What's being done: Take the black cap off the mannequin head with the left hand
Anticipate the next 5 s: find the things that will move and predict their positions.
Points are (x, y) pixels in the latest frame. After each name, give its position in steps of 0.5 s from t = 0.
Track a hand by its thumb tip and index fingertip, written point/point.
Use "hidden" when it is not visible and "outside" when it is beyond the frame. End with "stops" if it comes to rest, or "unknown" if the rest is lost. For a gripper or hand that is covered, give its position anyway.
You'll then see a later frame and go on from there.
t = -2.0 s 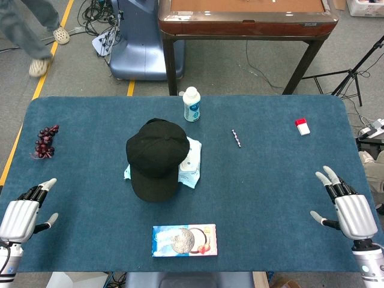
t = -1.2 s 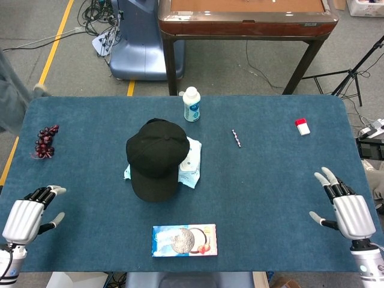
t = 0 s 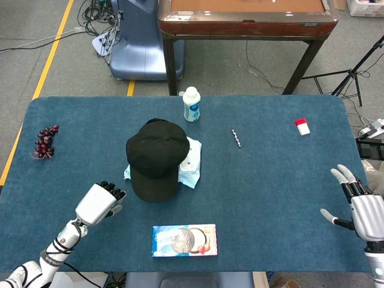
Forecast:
left robot hand: (121, 207)/(121, 200) (129, 203)/(130, 198) (139, 204)/(140, 197) (144, 202)/(145, 196) (146, 201)/(148, 193) (146, 199)/(147, 189) (146, 197)/(150, 184) (146, 196)/(152, 181) (145, 195)/(151, 181) (144, 194)/(150, 180) (142, 191)/(149, 177)
right robot hand: (322, 210)/(332, 170) (326, 209)/(338, 169) (329, 208)/(343, 168) (331, 208)/(345, 168) (334, 208)/(350, 167) (335, 208)/(351, 167) (334, 208)/(351, 167) (334, 208)/(350, 167) (333, 208)/(349, 167) (333, 208)/(348, 167) (331, 208)/(345, 167)

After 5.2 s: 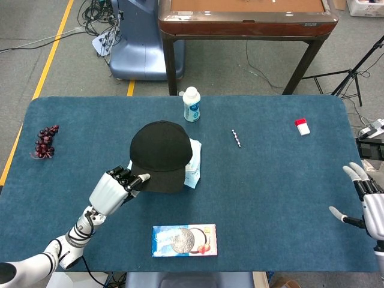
black baseball cap: (160, 157) (161, 148) (163, 142) (163, 137) (162, 132) (161, 125) (148, 112) (112, 102) (70, 112) (64, 133) (74, 163)
left robot hand: (142, 190)/(149, 176) (143, 178)/(150, 163) (145, 168)/(154, 154) (146, 162)/(153, 149) (146, 155)/(152, 142) (144, 145)/(151, 131) (134, 121)/(137, 109) (101, 110)/(102, 96) (61, 118)/(62, 106) (62, 154)/(65, 142) (74, 182)/(80, 168)
right robot hand: (331, 208)/(344, 167) (329, 207)/(341, 167) (328, 206)/(340, 166) (327, 206)/(339, 165) (327, 205)/(338, 165) (326, 205)/(337, 164) (326, 205)/(338, 164) (326, 205)/(336, 165) (325, 205)/(335, 165) (322, 206)/(331, 166) (322, 206)/(330, 166)

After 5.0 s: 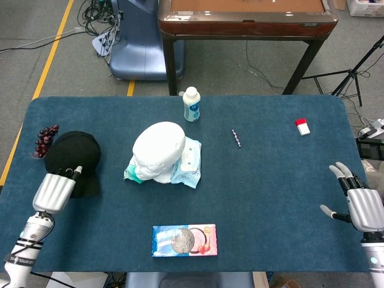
black baseball cap: (74, 163) (107, 167) (107, 171) (107, 171) (107, 171) (107, 171) (107, 171) (107, 171) (104, 170) (96, 171) (84, 174)
left robot hand: (74, 182)/(80, 168) (64, 214)/(77, 177) (61, 223)/(68, 187) (56, 222)/(60, 187) (60, 214)/(68, 179) (71, 209)/(82, 177) (78, 207)/(92, 175) (82, 205)/(95, 174) (82, 204)/(93, 172) (69, 204)/(81, 172) (50, 208)/(62, 176)

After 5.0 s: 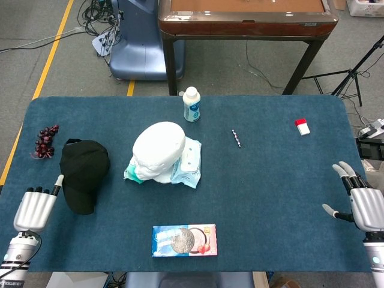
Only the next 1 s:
black baseball cap: (84, 174) (69, 177) (64, 177)
left robot hand: (50, 208)/(62, 176) (31, 212)/(40, 180) (31, 209)/(36, 183)

